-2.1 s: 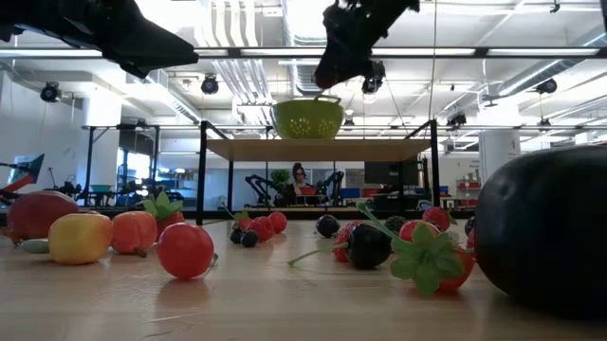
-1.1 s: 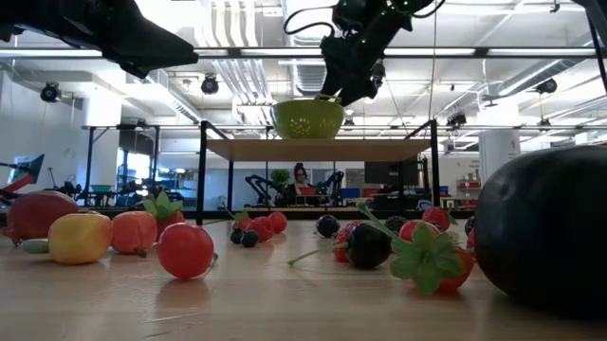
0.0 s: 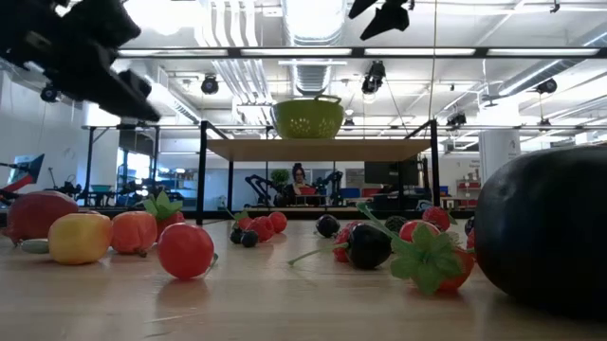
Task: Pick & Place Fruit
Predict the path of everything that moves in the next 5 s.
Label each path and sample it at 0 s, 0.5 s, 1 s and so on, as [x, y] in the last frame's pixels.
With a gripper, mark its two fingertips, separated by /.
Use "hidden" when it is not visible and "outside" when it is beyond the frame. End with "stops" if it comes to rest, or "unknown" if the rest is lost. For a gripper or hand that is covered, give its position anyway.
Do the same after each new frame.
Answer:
dark red pomegranate: [42, 218] [42, 218] [42, 218] [42, 218] [42, 218] [41, 218] [41, 218] [40, 218] [38, 217] [46, 210] [96, 179]
robot's left gripper: [152, 113]/[137, 105] [82, 153]/[44, 126] [72, 118]/[25, 74] [21, 135]/outside [28, 186]/outside [53, 191]/outside [56, 212]/[2, 219] [54, 235]/outside [52, 235]/[8, 243] [62, 226]/[25, 230] [116, 193]/[92, 190]
robot's right gripper: [350, 19]/[361, 40] [357, 22]/[367, 42] [357, 22]/[367, 42] [360, 24]/[370, 44] [360, 24]/[371, 45] [360, 24]/[371, 45] [360, 23]/[370, 44] [360, 23]/[370, 44] [369, 26]/[377, 45] [392, 21]/[395, 37] [420, 21]/[420, 34]

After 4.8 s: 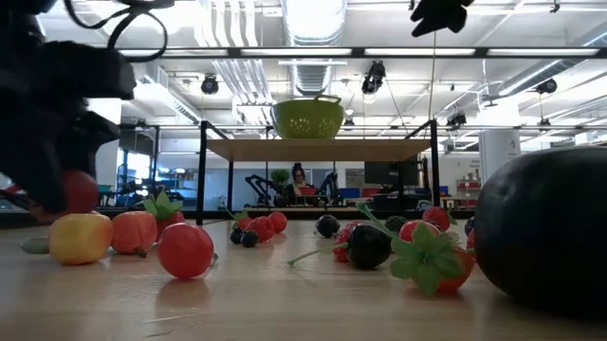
dark red pomegranate: [65, 196] [142, 152] [218, 81] [257, 48] [266, 35] [275, 35] [285, 54] hidden hidden hidden hidden
robot's left gripper: [88, 210]/[57, 210] [168, 161]/[153, 156] [243, 76]/[247, 67] [266, 34]/[277, 26] [266, 38]/[279, 35] [269, 24]/[282, 22] [294, 61]/[306, 62] [295, 87]/[307, 89] [295, 99]/[305, 102] [295, 100]/[306, 103] [290, 95]/[303, 99]
robot's right gripper: [411, 21]/[412, 35] [428, 36]/[427, 47] [436, 48]/[434, 56] [430, 35]/[430, 41] [413, 45]/[416, 47] [410, 44]/[412, 44] [415, 60]/[417, 60] [409, 59]/[414, 61] [406, 58]/[412, 61] stops

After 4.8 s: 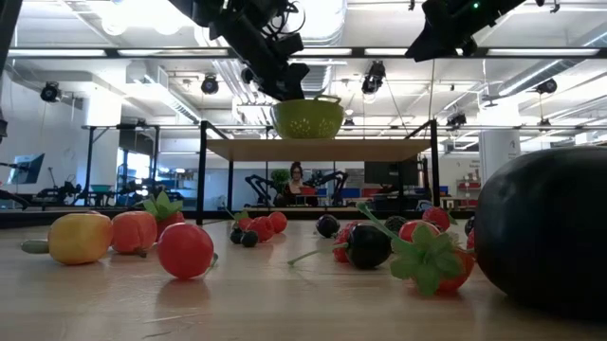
robot's left gripper: [293, 100]/[306, 104] [279, 78]/[289, 81] [237, 71]/[242, 69] [181, 93]/[177, 91] [134, 145]/[135, 146] [106, 181]/[114, 185] [98, 212]/[113, 213] [92, 232]/[107, 234] [95, 235]/[107, 236] [97, 235]/[105, 236] [119, 223]/[126, 221]
robot's right gripper: [405, 57]/[414, 61] [404, 57]/[414, 61] [403, 56]/[415, 62] [402, 57]/[416, 64] [402, 60]/[417, 67] [403, 61]/[417, 67] [403, 62]/[417, 68] [403, 65]/[418, 71] [403, 65]/[418, 71] [404, 66]/[419, 72] [406, 70]/[422, 77]

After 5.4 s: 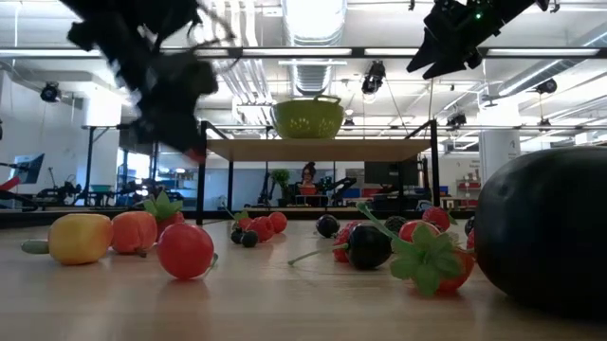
small red berry: [195, 153] [272, 49] [282, 21] [285, 67] hidden hidden hidden hidden hidden hidden hidden
robot's left gripper: [214, 154]/[218, 145] [283, 34]/[287, 25] [278, 14]/[285, 11] [289, 76]/[297, 76] [296, 93]/[304, 94] [294, 83]/[304, 84] [274, 50]/[282, 49] [244, 35]/[247, 30] [168, 59]/[159, 48] [93, 79]/[68, 64] [3, 121]/outside

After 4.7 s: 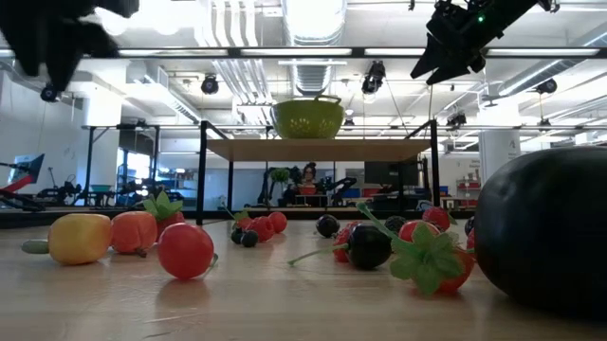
red strawberry with green leaves: hidden hidden hidden hidden hidden hidden hidden hidden [2, 219] [98, 174] [219, 118]
robot's left gripper: [51, 94]/[22, 77] outside outside outside outside outside outside outside outside [115, 222]/[118, 212] [249, 120]/[249, 105]

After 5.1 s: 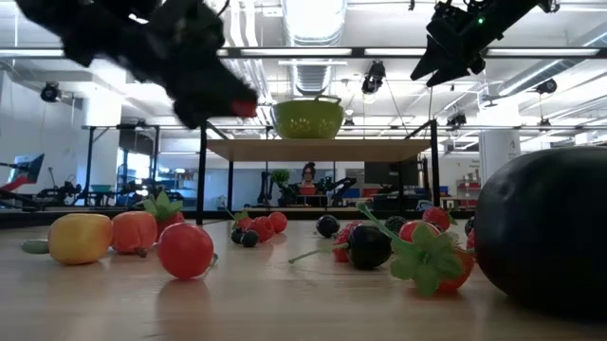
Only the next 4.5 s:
red strawberry with green leaves: [243, 107] [292, 29] [288, 21] [287, 79] hidden hidden hidden hidden hidden hidden
robot's left gripper: [263, 103]/[264, 89] [300, 20]/[304, 12] [287, 14]/[294, 10] [289, 73]/[296, 73] [288, 97]/[296, 96] [288, 97]/[295, 97] [288, 89]/[300, 87] [299, 65]/[308, 59] [285, 78]/[286, 70] [267, 104]/[264, 96]

